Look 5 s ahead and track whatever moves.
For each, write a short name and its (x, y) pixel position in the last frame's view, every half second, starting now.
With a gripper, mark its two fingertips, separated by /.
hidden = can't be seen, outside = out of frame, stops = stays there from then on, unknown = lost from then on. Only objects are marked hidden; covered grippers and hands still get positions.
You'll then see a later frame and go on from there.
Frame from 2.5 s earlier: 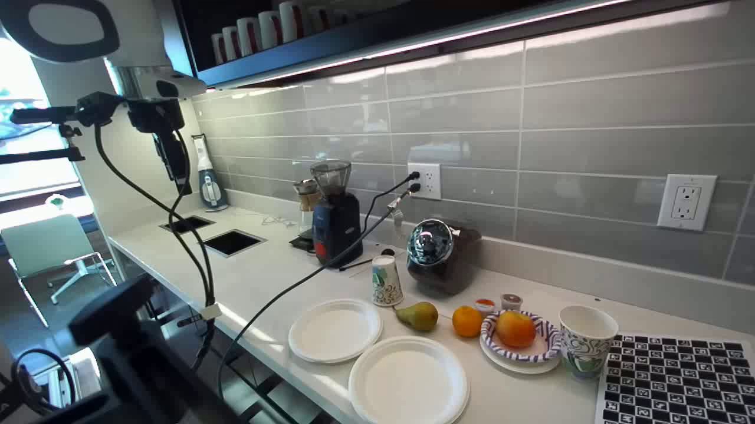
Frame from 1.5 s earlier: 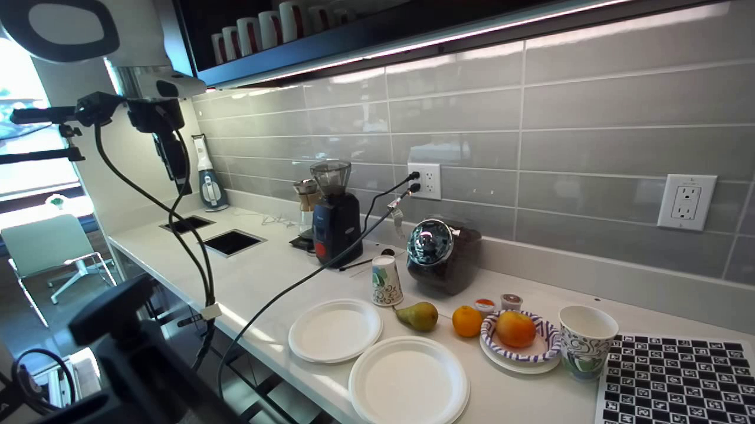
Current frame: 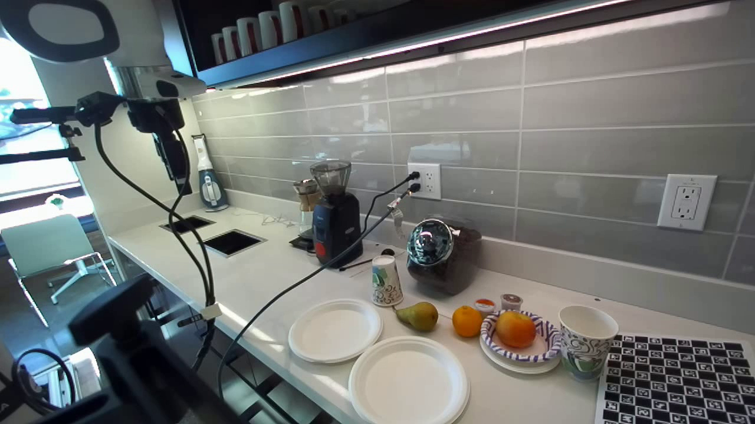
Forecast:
gripper: (187, 193)/(179, 180) (187, 193)/(179, 180) (187, 193)/(179, 180) (187, 195)/(181, 182) (219, 222)/(217, 213) (230, 235)/(227, 226) (230, 234)/(227, 226) (248, 256)/(244, 244) (277, 278)/(269, 262) (278, 278)/(270, 262) (277, 282)/(264, 271)

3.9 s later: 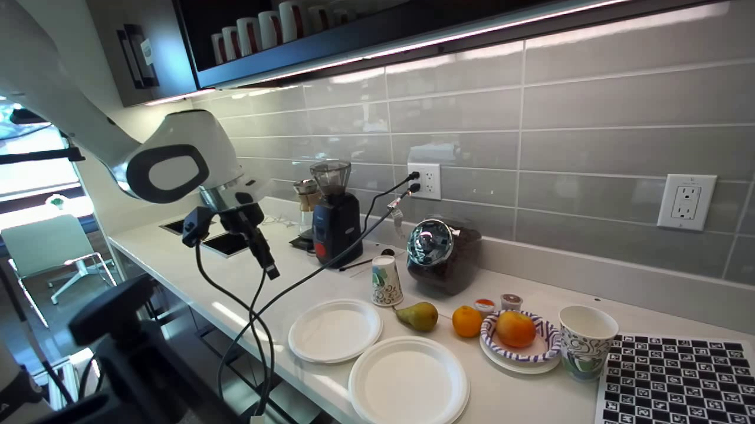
gripper: (276, 275)/(268, 260) (278, 278)/(270, 262) (277, 281)/(265, 269) (277, 298)/(261, 291) (276, 312)/(259, 310) (275, 313)/(259, 311) (283, 316)/(263, 322) (304, 315)/(279, 328) (307, 323)/(282, 335) (313, 317)/(290, 329) (317, 317)/(294, 328)

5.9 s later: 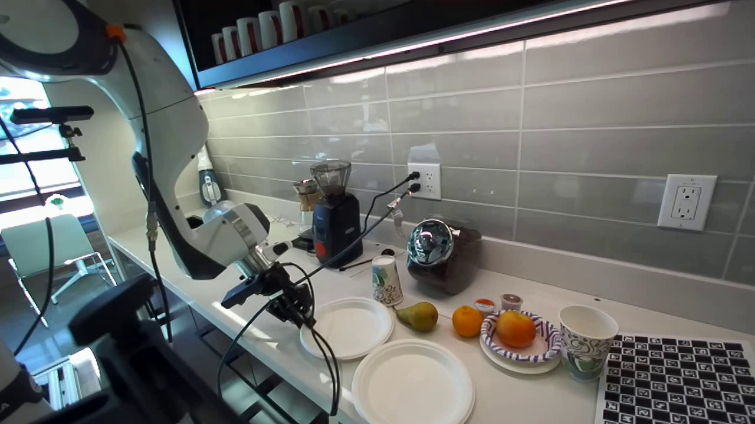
white paper plate: (347, 329) (349, 328) (347, 328) (342, 329) (328, 323) (305, 301) (285, 243) (282, 202) (276, 168) (267, 103) (260, 66)
gripper: (313, 323)/(305, 327) (312, 324)/(310, 324) (313, 321)/(312, 322) (307, 316)/(307, 316) (299, 307)/(299, 307) (276, 288)/(276, 288) (246, 233)/(246, 234) (243, 203)/(243, 204) (246, 178)/(246, 179) (233, 126)/(233, 127) (220, 85)/(220, 86)

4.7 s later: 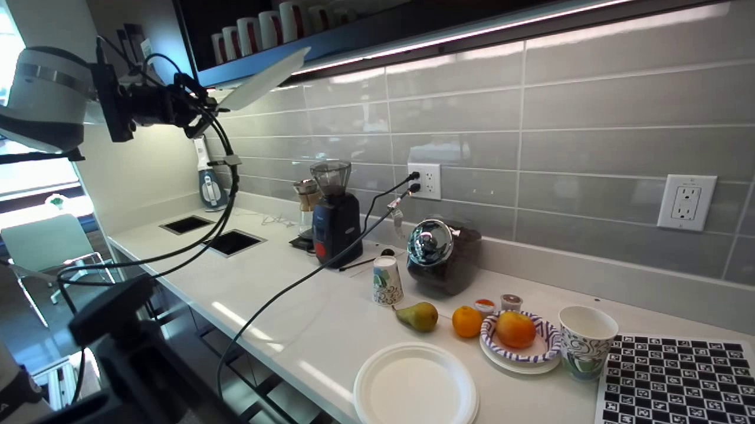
white paper plate: (264, 80) (258, 59) (253, 30) (250, 2) (250, 1) hidden hidden hidden hidden hidden (352, 2)
gripper: (227, 106)/(228, 107) (220, 85)/(220, 87) (219, 57)/(219, 58) (219, 16)/(219, 17) (222, 17)/(222, 18) outside outside outside outside outside outside

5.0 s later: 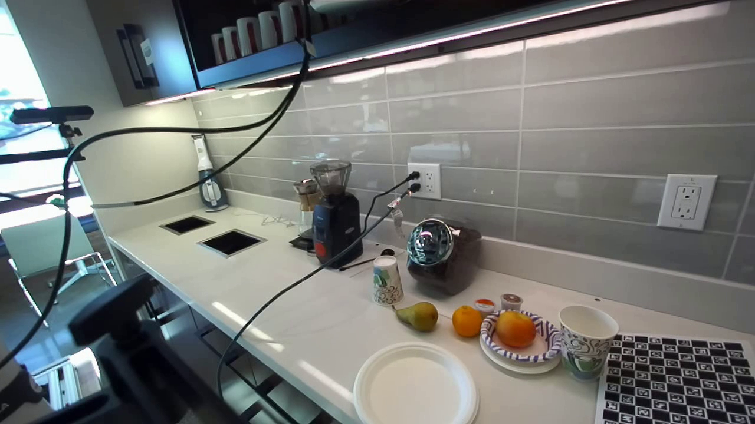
white paper plate: (352, 2) (358, 8) (360, 9) (359, 12) stops
gripper: outside (322, 10)/(322, 11) (327, 10)/(326, 11) outside/(321, 15) outside/(300, 16) outside/(269, 25) (284, 17)/(263, 50) (296, 58)/(279, 84) (295, 86)/(278, 106) (296, 89)/(279, 108) (336, 169)/(317, 174)

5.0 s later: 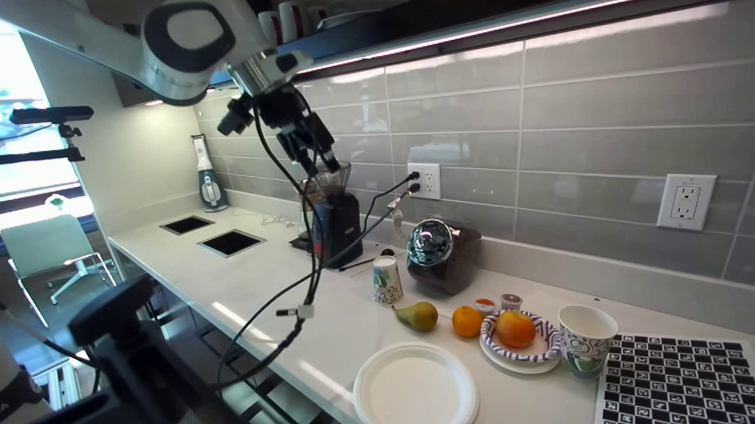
gripper: (336, 169)/(317, 174) (354, 249)/(334, 242) (356, 266)/(337, 256) (354, 305)/(341, 286) (376, 339)/(363, 318) (384, 343)/(370, 322) (384, 343)/(369, 330) (380, 352)/(367, 345) (384, 352)/(370, 350) (390, 353)/(376, 353) (394, 353)/(381, 355)

